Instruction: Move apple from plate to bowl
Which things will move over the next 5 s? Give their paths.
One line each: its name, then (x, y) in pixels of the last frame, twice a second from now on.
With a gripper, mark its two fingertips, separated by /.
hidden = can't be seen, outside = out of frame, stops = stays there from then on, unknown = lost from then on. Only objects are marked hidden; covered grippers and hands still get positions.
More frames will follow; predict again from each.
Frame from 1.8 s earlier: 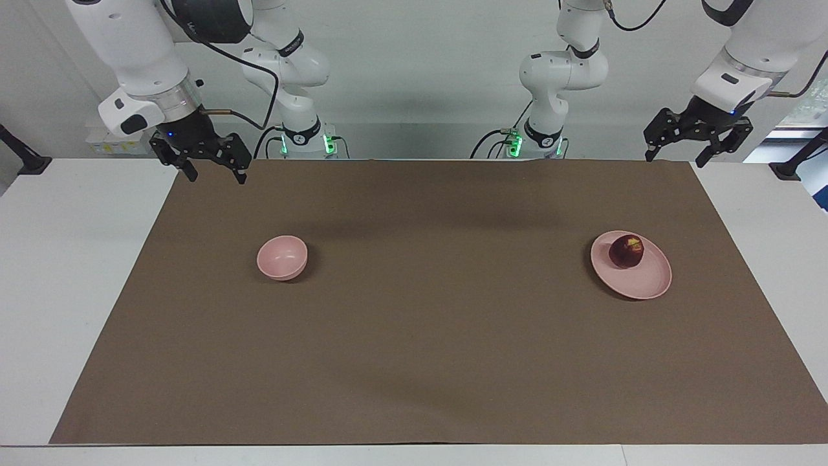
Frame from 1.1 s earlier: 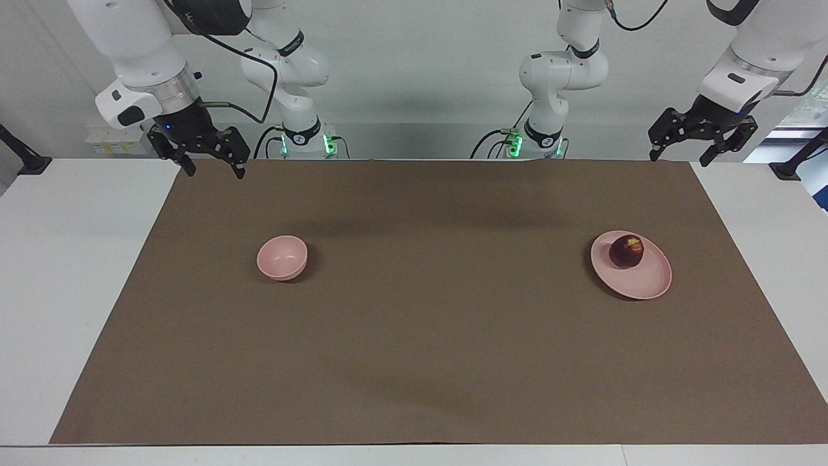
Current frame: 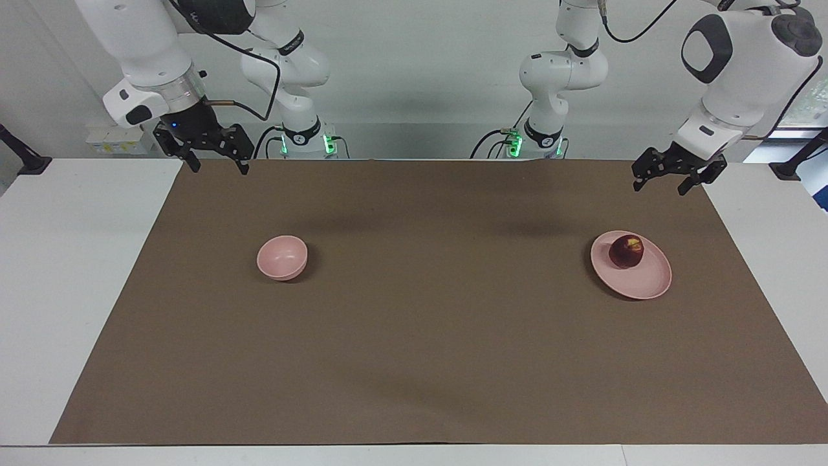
dark red apple: (626, 251) (626, 251) (627, 251) (628, 251) (628, 254) (558, 251) (486, 237) (464, 232) (452, 228) (447, 225) (445, 224)
robot's left gripper: (638, 189)/(680, 192) (633, 220)/(670, 220) (623, 246)/(658, 245) (617, 249)/(641, 249) (618, 252)/(642, 252) (550, 251)/(572, 250) (476, 234)/(496, 235) (447, 226)/(466, 229) (442, 227)/(461, 230) (432, 221)/(451, 226) (432, 222)/(453, 227)
robot's right gripper: (199, 169)/(244, 171) (203, 171)/(247, 173) (213, 184)/(257, 186) (254, 198)/(293, 205) (310, 205)/(339, 222) (362, 209)/(384, 230) (414, 212)/(434, 232) (428, 224)/(445, 245) (429, 223)/(446, 245) (438, 223)/(453, 241) (439, 224)/(453, 240)

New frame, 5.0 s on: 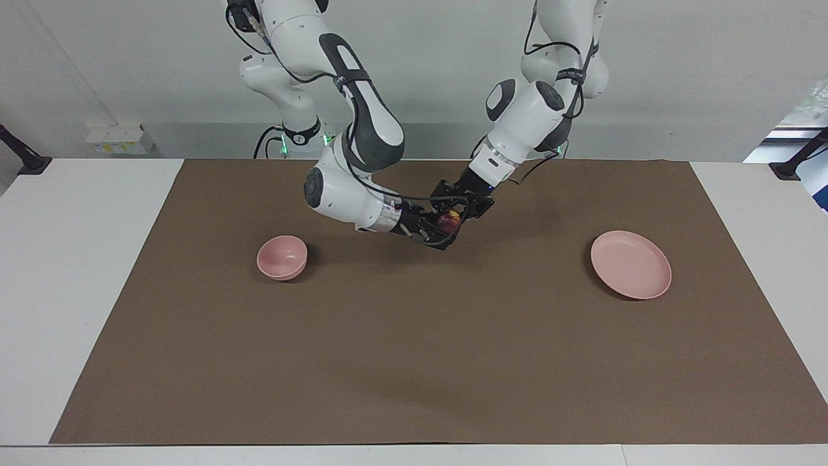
dark red apple: (445, 224) (429, 226) (384, 222) (326, 232) (292, 241) (276, 249) (279, 256) stops
robot's left gripper: (431, 222)/(454, 227) (447, 225)/(477, 231) (509, 241)/(540, 244) (586, 250)/(625, 252) (673, 205)/(718, 208) (683, 171)/(730, 174) (673, 162)/(719, 166) (672, 161)/(719, 166) (673, 161)/(719, 166) (672, 161)/(718, 166) (665, 161)/(711, 166)
robot's right gripper: (440, 224)/(453, 240) (433, 224)/(447, 240) (374, 225)/(393, 236) (316, 239)/(342, 242) (269, 251)/(298, 250) (262, 253)/(289, 252) (265, 258)/(293, 257) (245, 254)/(284, 251) (217, 230)/(262, 228) (198, 186)/(244, 187) (199, 183)/(245, 184)

